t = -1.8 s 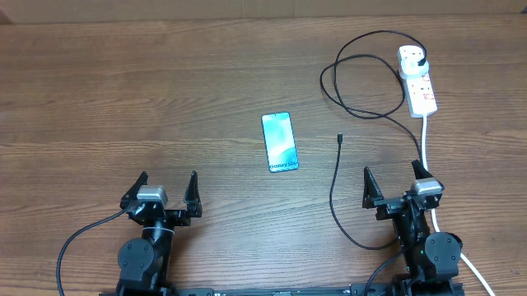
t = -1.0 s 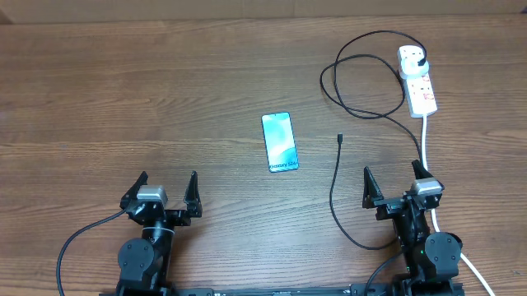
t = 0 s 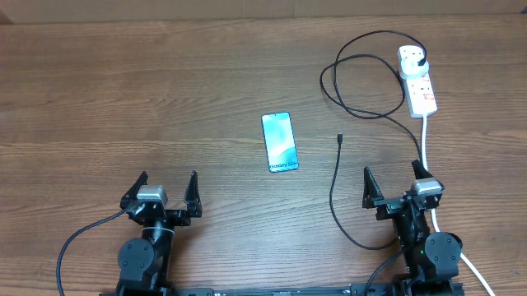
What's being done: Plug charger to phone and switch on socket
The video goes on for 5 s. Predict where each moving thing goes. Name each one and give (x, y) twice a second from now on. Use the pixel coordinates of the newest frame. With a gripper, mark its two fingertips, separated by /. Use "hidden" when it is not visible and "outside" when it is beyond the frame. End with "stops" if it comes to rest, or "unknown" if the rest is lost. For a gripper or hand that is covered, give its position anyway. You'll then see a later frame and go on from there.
robot's left gripper: (148, 173)/(192, 174) (148, 173)/(192, 174) (148, 173)/(192, 174) (153, 173)/(195, 175) (178, 171)/(205, 174) (175, 163)/(201, 177) (169, 161)/(201, 179) (191, 141)/(226, 162) (224, 135)/(256, 162) (256, 142)/(299, 173) (278, 132)/(318, 163)

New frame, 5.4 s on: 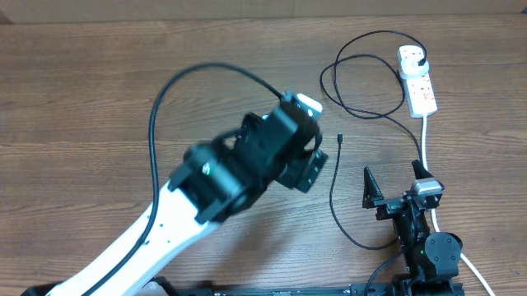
robot's left gripper: (268, 131)/(314, 156) (275, 136)/(319, 154) (272, 133)/(319, 141) (264, 122)/(310, 126) (268, 133)/(310, 132) (271, 137)/(311, 134) (274, 133)/(314, 129) (273, 129)/(313, 125) (259, 132)/(298, 125) (263, 133)/(300, 126) (264, 142)/(300, 137)

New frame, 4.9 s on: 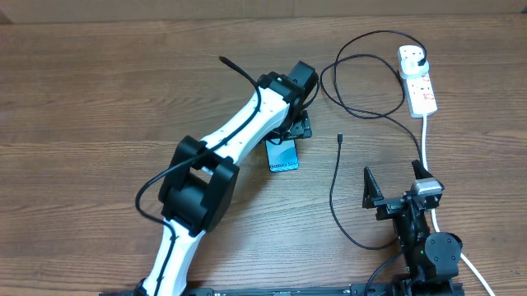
blue-screen smartphone: (280, 142) (280, 142) (280, 142) (280, 142) (280, 142) (280, 142) (279, 143) (275, 145) (271, 146) stops
robot's left gripper: (262, 141)/(298, 135) (265, 142)/(301, 138) (262, 140)/(298, 139) (259, 139)/(295, 136) (256, 137)/(291, 131) (259, 137)/(294, 130) (259, 139)/(293, 131) (253, 142)/(288, 136) (246, 143)/(281, 138) (248, 149)/(284, 145) (250, 149)/(286, 145)

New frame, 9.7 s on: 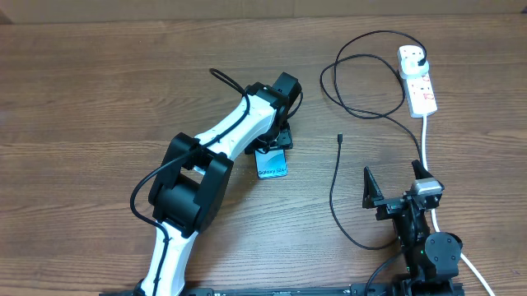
blue-screen smartphone: (269, 148) (278, 144) (287, 141) (298, 116) (300, 103) (296, 97) (274, 88) (264, 83) stops
robot's left gripper: (255, 151)/(279, 148) (254, 150)/(278, 147) (280, 146)/(303, 134) (294, 121)/(306, 98) (297, 114)/(305, 88) (292, 107)/(298, 80) (269, 98)/(274, 71) (261, 95)/(265, 67) stops
robot's right gripper: (369, 169)/(413, 162) (369, 169)/(413, 162) (369, 169)/(413, 162) (369, 169)/(413, 162) (369, 169)/(413, 162) (369, 169)/(413, 162) (369, 169)/(413, 162) (370, 168)/(414, 162) (338, 209)/(364, 171) (349, 206)/(374, 166) (331, 155)/(337, 128)

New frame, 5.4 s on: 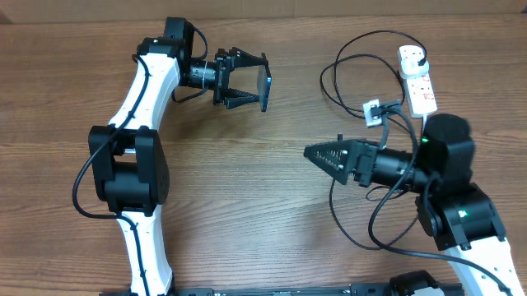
blue-screen smartphone: (264, 83) (265, 83) (268, 86) (272, 89) (275, 90) stops
robot's left gripper: (262, 94)/(266, 66) (262, 94)/(266, 66) (267, 98)/(272, 70) (269, 101)/(275, 73) (274, 103)/(281, 76) stops
robot's right gripper: (306, 152)/(322, 151) (306, 124)/(346, 131) (273, 113)/(315, 114) (256, 106)/(295, 107) (264, 100)/(294, 103) (269, 100)/(296, 103) (272, 99)/(293, 102) (271, 99)/(286, 101) (275, 97)/(286, 99) (275, 98)/(284, 99) (277, 98)/(282, 99)

